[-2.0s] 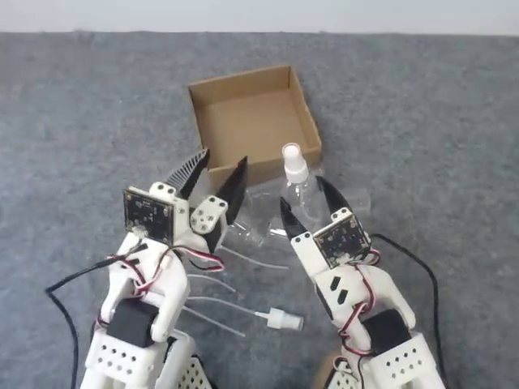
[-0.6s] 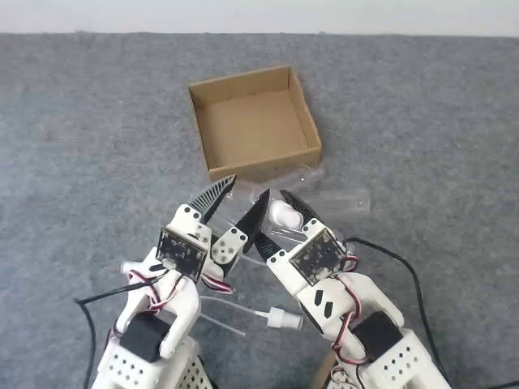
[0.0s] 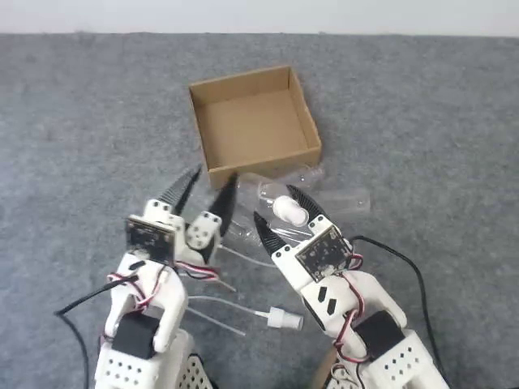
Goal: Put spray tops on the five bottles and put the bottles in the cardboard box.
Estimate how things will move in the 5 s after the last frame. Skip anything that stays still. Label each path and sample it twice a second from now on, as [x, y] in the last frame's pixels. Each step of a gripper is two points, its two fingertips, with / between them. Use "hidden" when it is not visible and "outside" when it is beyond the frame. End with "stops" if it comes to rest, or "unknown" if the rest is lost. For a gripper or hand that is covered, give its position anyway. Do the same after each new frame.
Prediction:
clear bottle with white spray top: [271, 199] [273, 204] [283, 182] [278, 152] [254, 111] [237, 90] [229, 90] [221, 89] [218, 88] stops
left gripper: [201, 166]/[237, 172] [100, 177]/[133, 169] [99, 183]/[131, 173] [98, 186]/[130, 176] [95, 187]/[127, 177] [90, 189]/[122, 178] stops
right gripper: [254, 211]/[287, 185] [257, 216]/[289, 190] [263, 194]/[301, 166] [257, 164]/[298, 135] [235, 126]/[272, 100] [223, 105]/[253, 84] [218, 103]/[246, 84] [212, 102]/[239, 84] [210, 103]/[236, 85] [211, 104]/[243, 84] [229, 108]/[261, 88]

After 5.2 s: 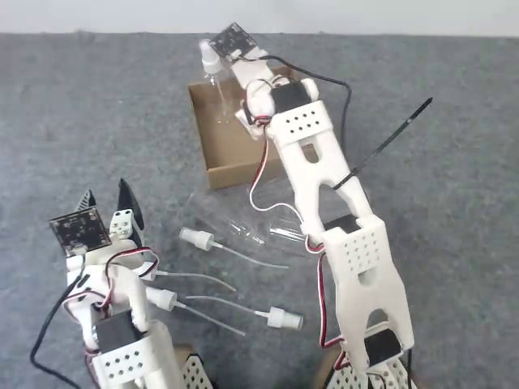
clear bottle with white spray top: [217, 84] [217, 85] [217, 85] [219, 86] [223, 87] [228, 87] stops
clear plastic bottle: [329, 204] [329, 204] [329, 204] [331, 205] [332, 210] [333, 216] [334, 220] stops
clear plastic bottle: [308, 241] [308, 241] [308, 241] [308, 243] [308, 247] [309, 253] stops
clear plastic bottle: [285, 186] [285, 186] [285, 186] [285, 189] [285, 194] [285, 199] stops
right gripper: [240, 111]/[271, 92] [273, 113]/[302, 98] [287, 119]/[314, 105] [290, 128]/[316, 115] [292, 136]/[317, 123] [294, 143]/[319, 130] [297, 141]/[323, 127] [306, 153]/[332, 135] [318, 194]/[336, 171] [324, 226]/[333, 197] [322, 236]/[329, 205]

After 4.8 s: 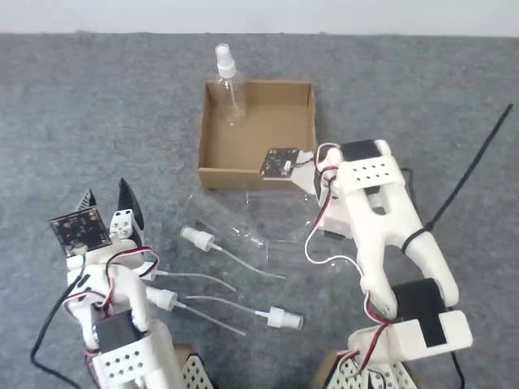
clear plastic bottle: [334, 220] [337, 223] [352, 225] [367, 228] [382, 231] [397, 233] [381, 242] [374, 247] [379, 250] [384, 252] [389, 254]
clear plastic bottle: [309, 257] [310, 254] [310, 247] [311, 240] stops
right gripper: [322, 233]/[329, 203] [323, 240]/[328, 207] [343, 241]/[352, 209] [362, 242]/[376, 212] [377, 246]/[395, 218] [392, 249]/[413, 224] [375, 256]/[393, 229] [359, 255]/[377, 229] [360, 253]/[377, 229] [360, 251]/[377, 228] [361, 249]/[376, 228]

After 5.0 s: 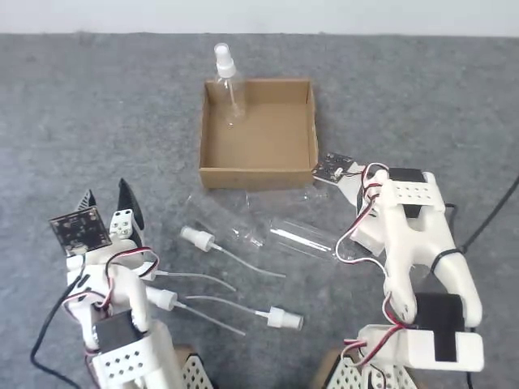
clear plastic bottle: [389, 254] [390, 257] hidden hidden hidden hidden hidden [344, 231] [341, 226] [347, 224] [349, 223]
left gripper: [90, 189]/[122, 178] [90, 189]/[122, 178] [90, 189]/[122, 178] [90, 189]/[122, 178] [90, 189]/[122, 178] [90, 189]/[122, 178] [91, 190]/[118, 182] [96, 202]/[120, 195] [114, 211]/[138, 206] [151, 219]/[174, 220] [166, 224]/[191, 222]
right gripper: [361, 249]/[376, 228] [361, 251]/[377, 229] [353, 256]/[372, 233] [330, 258]/[356, 233] [307, 251]/[340, 224] [298, 242]/[334, 214] [307, 229]/[346, 206] [315, 219]/[355, 201] [315, 219]/[355, 200] [322, 216]/[362, 199] [324, 215]/[364, 199]

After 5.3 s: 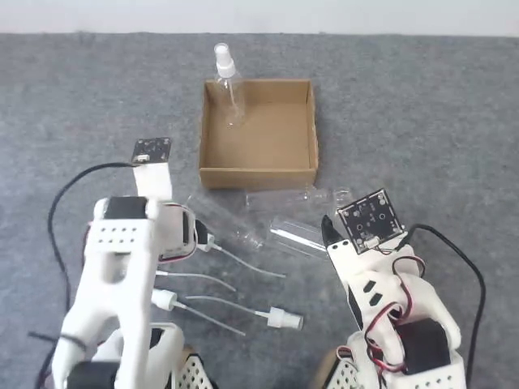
clear plastic bottle: [349, 222] [349, 222] [349, 222] [349, 222] [349, 222] [349, 222] [349, 222] [349, 222] [348, 223] [335, 228] [311, 231]
white spray top with tube: [222, 250] [222, 250] [222, 250] [222, 250] [222, 250] [207, 257] [191, 258] [183, 257] [179, 254] [172, 244] [160, 235]
white spray top with tube: [257, 313] [257, 313] [257, 313] [257, 313] [257, 313] [257, 313] [256, 314] [256, 314] [256, 316] [255, 325] [251, 343]
white spray top with tube: [186, 309] [186, 309] [186, 309] [186, 309] [186, 309] [186, 309] [186, 309] [186, 306] [185, 308] [178, 321] [176, 323]
left gripper: [174, 227]/[200, 224] [176, 220]/[203, 213] [186, 219]/[212, 211] [169, 227]/[195, 219] [187, 229]/[213, 223] [185, 228]/[204, 224] [179, 228]/[197, 224] [172, 227]/[188, 223] [167, 223]/[183, 218] [157, 210]/[174, 202] [139, 204]/[157, 196]
right gripper: [325, 215]/[365, 199] [325, 215]/[365, 199] [325, 215]/[365, 199] [325, 215]/[365, 199] [325, 215]/[365, 199] [325, 215]/[365, 199] [325, 215]/[365, 199] [325, 215]/[365, 199] [323, 216]/[362, 199] [307, 221]/[342, 202] [283, 226]/[316, 206]

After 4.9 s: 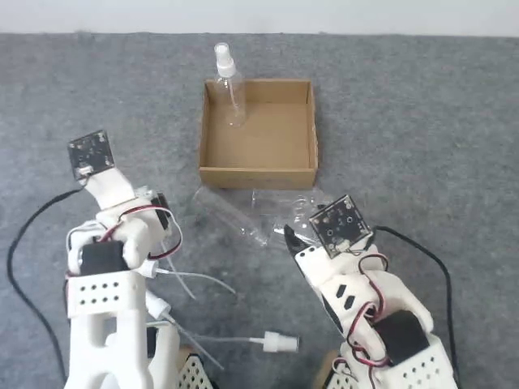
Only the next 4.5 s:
clear plastic bottle: [314, 230] [302, 233] [299, 233] [299, 233] [299, 231] [299, 229] [295, 225] [284, 224] [277, 225] [272, 231]
white spray top with tube: [161, 236] [153, 234] [145, 230] [139, 219] [134, 199] [129, 179] [142, 160] [153, 155] [173, 162] [180, 165]
white spray top with tube: [251, 340] [249, 358] stops
left gripper: [142, 203]/[159, 195] [130, 205]/[147, 197] [119, 203]/[138, 195] [110, 195]/[130, 186] [102, 177]/[124, 168] [94, 160]/[118, 150] [106, 145]/[134, 135] [116, 142]/[146, 130] [136, 147]/[165, 135] [144, 149]/[172, 137]
right gripper: [285, 225]/[319, 205] [274, 230]/[305, 208] [272, 231]/[302, 209] [271, 229]/[302, 207] [271, 226]/[302, 204] [270, 223]/[302, 200] [267, 219]/[298, 197] [254, 220]/[284, 196] [247, 222]/[275, 196] [242, 227]/[269, 199]

